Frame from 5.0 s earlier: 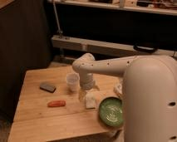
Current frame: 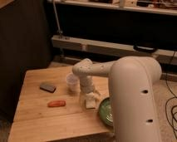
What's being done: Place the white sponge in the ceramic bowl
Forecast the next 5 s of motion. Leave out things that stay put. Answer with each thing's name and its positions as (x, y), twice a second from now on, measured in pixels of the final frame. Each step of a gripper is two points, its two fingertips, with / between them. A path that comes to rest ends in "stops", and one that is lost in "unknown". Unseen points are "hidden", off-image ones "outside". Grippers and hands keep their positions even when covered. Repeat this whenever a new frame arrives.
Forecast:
white sponge: (90, 102) (90, 102) (90, 102) (90, 102) (90, 103) (90, 103) (90, 103) (90, 103) (94, 104) (95, 102) (103, 98)
robot's right gripper: (82, 103)/(97, 95) (83, 103)/(98, 96) (83, 104)/(98, 97) (83, 104)/(98, 97) (86, 104)/(95, 99) (89, 102)/(92, 101) (89, 98)/(91, 97) (88, 102)/(95, 99) (89, 105)/(98, 100) (94, 101)/(95, 100) (104, 96)/(106, 96)

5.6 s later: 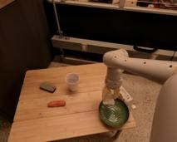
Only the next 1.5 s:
white sponge: (109, 99) (111, 101) (113, 104) (115, 106)
robot's right gripper: (110, 97)/(112, 97) (112, 105)/(119, 103) (104, 104)/(122, 99) (105, 105)/(124, 100)

